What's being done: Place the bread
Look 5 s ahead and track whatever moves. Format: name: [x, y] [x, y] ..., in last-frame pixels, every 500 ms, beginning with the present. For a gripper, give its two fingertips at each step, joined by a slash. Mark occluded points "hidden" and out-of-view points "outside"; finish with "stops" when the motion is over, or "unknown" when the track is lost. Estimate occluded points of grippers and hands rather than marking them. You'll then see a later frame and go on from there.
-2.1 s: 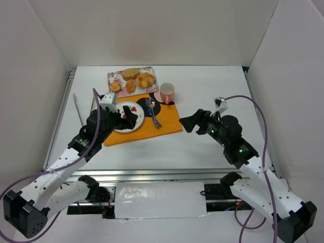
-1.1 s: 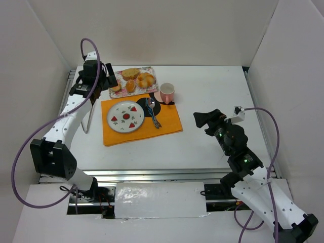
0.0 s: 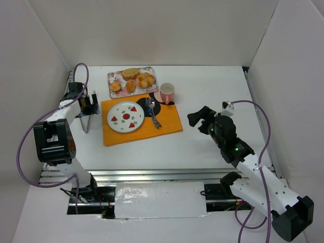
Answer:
metal tongs: [85, 111] [85, 111] [85, 111] [85, 111] [84, 111] [84, 111] [83, 102] [84, 90] [94, 83] [112, 82] [123, 83]
robot's left gripper: [81, 116]/[97, 113] [76, 115]/[91, 112] [78, 116]/[93, 114] [78, 117]/[94, 115] [78, 117]/[93, 115] [76, 118]/[91, 115] [79, 116]/[89, 115] [78, 93]/[88, 92] [89, 87]/[99, 87] [109, 86]/[119, 87] [119, 88]/[129, 89]
robot's right gripper: [189, 115]/[202, 121] [187, 116]/[201, 121] [186, 116]/[200, 122] [185, 117]/[199, 122] stops

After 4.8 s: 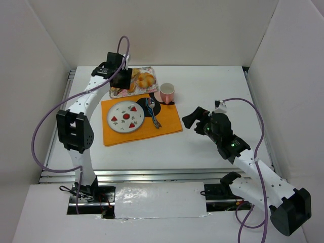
metal tongs: [123, 82] [123, 84] [125, 87] [124, 92] [125, 100] [119, 111] [117, 120] [119, 125] [119, 124] [115, 110] [109, 88]
oval orange bread roll: [130, 86] [130, 86] [130, 86] [129, 87] [132, 91] [125, 98] [123, 107] [125, 112] stops
robot's left gripper: [119, 85]/[128, 87] [119, 89]/[128, 91] [120, 91]/[129, 93] [122, 96]/[127, 96] [123, 105]/[129, 106] [113, 117]/[120, 117] [114, 125]/[121, 126] [115, 130]/[122, 131] [112, 129]/[123, 130] [113, 114]/[125, 115] [103, 90]/[114, 89]

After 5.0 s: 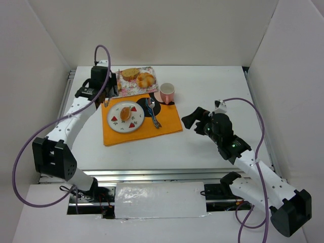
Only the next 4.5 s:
metal tongs: [110, 88] [92, 85] [89, 94] [88, 102] [90, 109] stops
robot's left gripper: [105, 91]/[116, 90] [82, 93]/[92, 91] [83, 105]/[93, 103] [84, 110]/[94, 108] [85, 115]/[95, 114] [85, 116]/[96, 114] [83, 115]/[97, 114] [76, 86]/[93, 83] [113, 92]/[130, 95] [125, 115]/[140, 120]

